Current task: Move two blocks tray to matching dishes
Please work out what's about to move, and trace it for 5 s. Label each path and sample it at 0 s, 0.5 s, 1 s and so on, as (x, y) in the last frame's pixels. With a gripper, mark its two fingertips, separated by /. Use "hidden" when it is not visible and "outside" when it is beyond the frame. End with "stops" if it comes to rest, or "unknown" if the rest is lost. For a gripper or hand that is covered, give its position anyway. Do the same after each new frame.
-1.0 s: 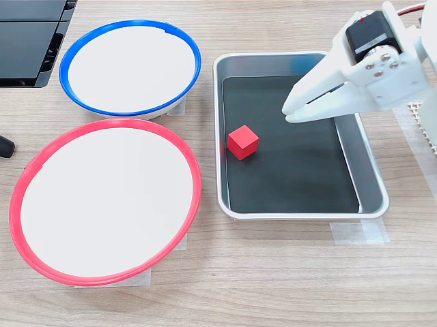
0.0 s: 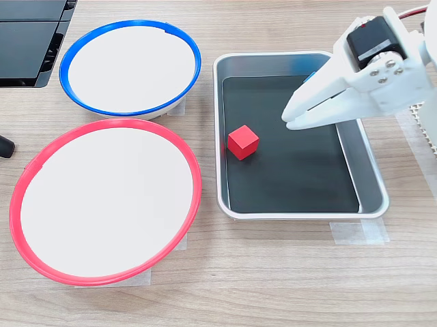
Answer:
red cube: (243, 142) (243, 142) (243, 142) (204, 163) (165, 184) (126, 205) stops
blue cube: (313, 89) hidden hidden hidden hidden (313, 89) (313, 89) (313, 89) (296, 82) (252, 67) (138, 41)
gripper: (291, 104)/(287, 99) (247, 83)/(244, 99) (237, 119)/(244, 148) (234, 133)/(237, 141) (144, 144)/(138, 151) (158, 133)/(155, 139) (296, 59)/(298, 61) (303, 58)/(320, 76) (304, 74)/(321, 92) (293, 72)/(298, 79) (134, 32)/(128, 37)

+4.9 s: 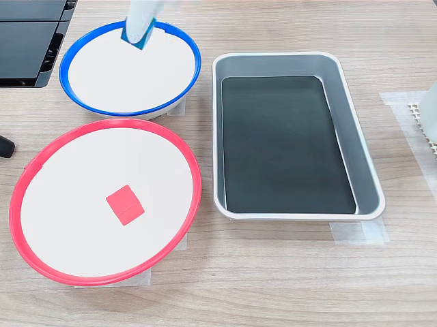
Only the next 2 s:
blue cube: (138, 33) (140, 73) (141, 97) stops
gripper: (135, 28)/(130, 34) (139, 44)/(127, 59) outside (283, 86)/(283, 85) (295, 95)/(295, 94)

